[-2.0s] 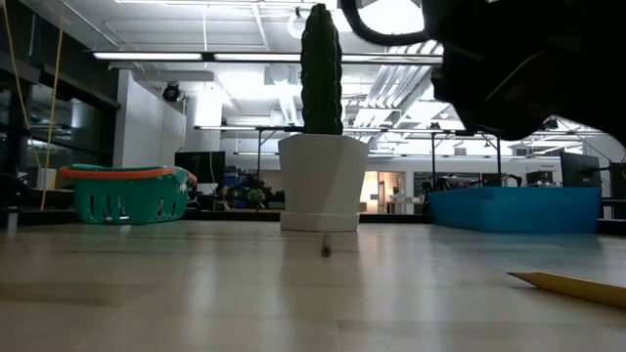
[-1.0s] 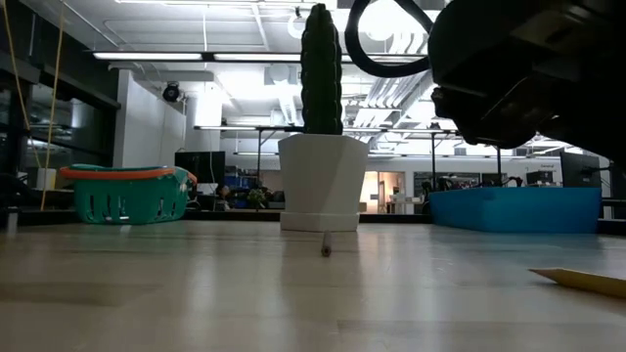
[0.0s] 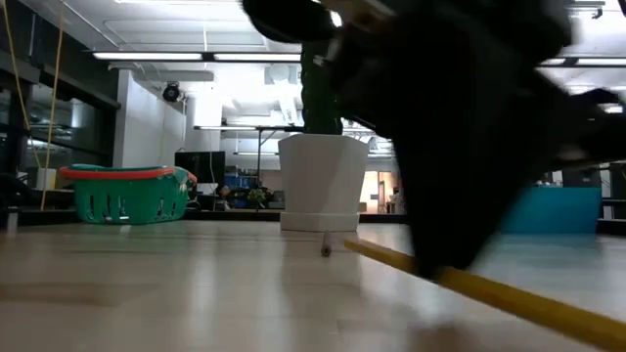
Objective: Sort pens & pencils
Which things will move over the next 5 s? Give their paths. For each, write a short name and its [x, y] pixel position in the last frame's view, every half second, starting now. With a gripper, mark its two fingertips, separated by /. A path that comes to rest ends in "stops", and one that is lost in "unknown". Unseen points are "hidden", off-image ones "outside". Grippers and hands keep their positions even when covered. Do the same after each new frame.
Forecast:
yellow pencil: [494, 294] [230, 222] [89, 66] hidden hidden hidden hidden hidden hidden hidden hidden
robot's right gripper: [437, 281]/[445, 283] [222, 198]/[229, 202] [112, 68]/[116, 73] outside outside outside outside outside outside outside outside

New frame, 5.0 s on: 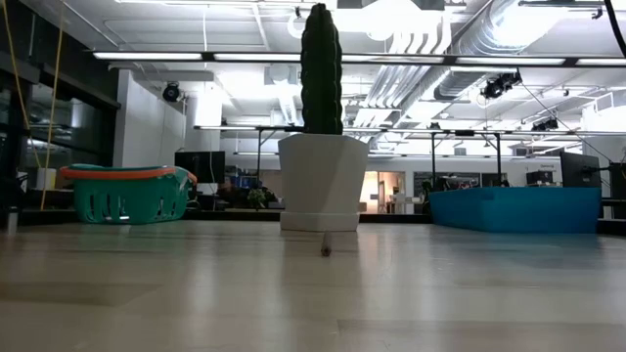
yellow pencil: hidden hidden hidden hidden hidden [154, 10] [144, 32] [139, 62] [136, 118] [134, 141] [135, 142]
robot's left gripper: outside outside outside outside outside outside [175, 1]/[175, 0] [172, 36]/[172, 36] [173, 100]/[174, 100] [168, 118]/[169, 119] [169, 117]/[170, 117]

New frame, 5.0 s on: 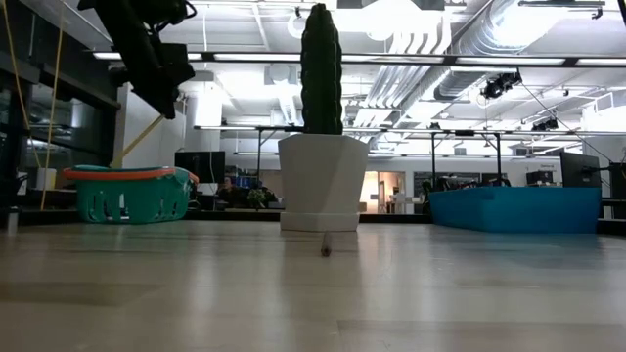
yellow pencil: [135, 142] [128, 146] [123, 149] hidden hidden hidden hidden hidden hidden hidden hidden
robot's left gripper: [169, 117]/[170, 117] [160, 125]/[161, 125] [154, 126]/[155, 126] [151, 127]/[156, 127] [225, 78]/[227, 75] outside outside outside [122, 15]/[118, 7] [170, 11]/[167, 4] [208, 69]/[208, 64]
robot's right gripper: outside outside outside outside outside outside outside outside [350, 24]/[359, 48] [354, 15]/[359, 48] [389, 81]/[393, 101]

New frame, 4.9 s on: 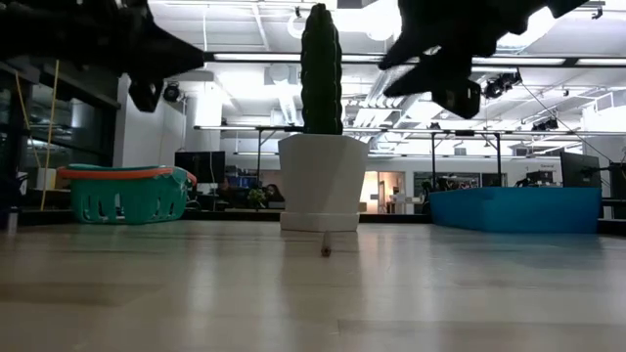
robot's left gripper: [205, 62]/[204, 56] [221, 77]/[220, 72] [222, 102]/[222, 96] [251, 117]/[253, 112] [255, 139]/[259, 135] [269, 154]/[275, 151] [298, 156]/[305, 153] [303, 177]/[312, 173] [318, 198]/[327, 195] [318, 213]/[327, 210] [319, 214]/[328, 211]
robot's right gripper: [377, 70]/[382, 92] [423, 104]/[425, 124] [397, 122]/[402, 138] [397, 128]/[402, 144] [418, 129]/[420, 146] [434, 145]/[434, 161] [440, 155]/[439, 169] [440, 156]/[439, 169] [442, 157]/[440, 170] [445, 159]/[443, 172] [449, 157]/[446, 170]

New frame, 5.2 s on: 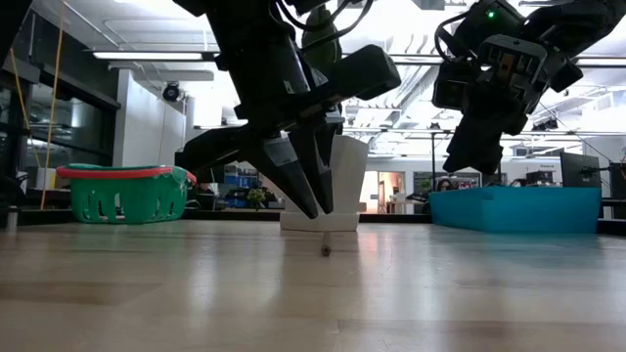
robot's left gripper: [319, 214]/[328, 211] [311, 217]/[334, 211] [330, 192]/[347, 186] [331, 154]/[348, 148] [339, 200]/[358, 194] [322, 219]/[341, 215] [316, 225]/[335, 222] [316, 226]/[335, 223] [312, 237]/[331, 234] stops
robot's right gripper: [449, 156]/[446, 170] [449, 156]/[446, 170] [449, 156]/[446, 170] [452, 158]/[451, 172] [481, 159]/[475, 175] [484, 159]/[477, 175] [483, 159]/[476, 175] [481, 159]/[475, 175] [480, 158]/[474, 174] [477, 155]/[470, 171] [476, 155]/[469, 171]

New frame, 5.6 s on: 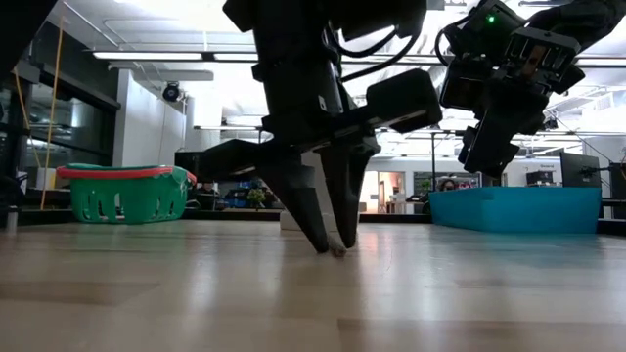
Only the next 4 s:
dark blue pencil: [334, 245] [315, 245] [289, 241] stops
robot's left gripper: [322, 254]/[343, 251] [302, 257]/[322, 256] [237, 237]/[253, 240] [238, 234]/[251, 238] [251, 172]/[262, 172] [218, 57]/[224, 50] [134, 68]/[134, 63] [104, 128]/[102, 119] [212, 121]/[214, 116]
robot's right gripper: [475, 155]/[469, 170] [476, 155]/[469, 170] [478, 156]/[471, 172] [478, 156]/[471, 172] [476, 155]/[470, 171] [476, 156]/[471, 172] [466, 156]/[465, 172] [457, 156]/[459, 172] [445, 159]/[449, 174]

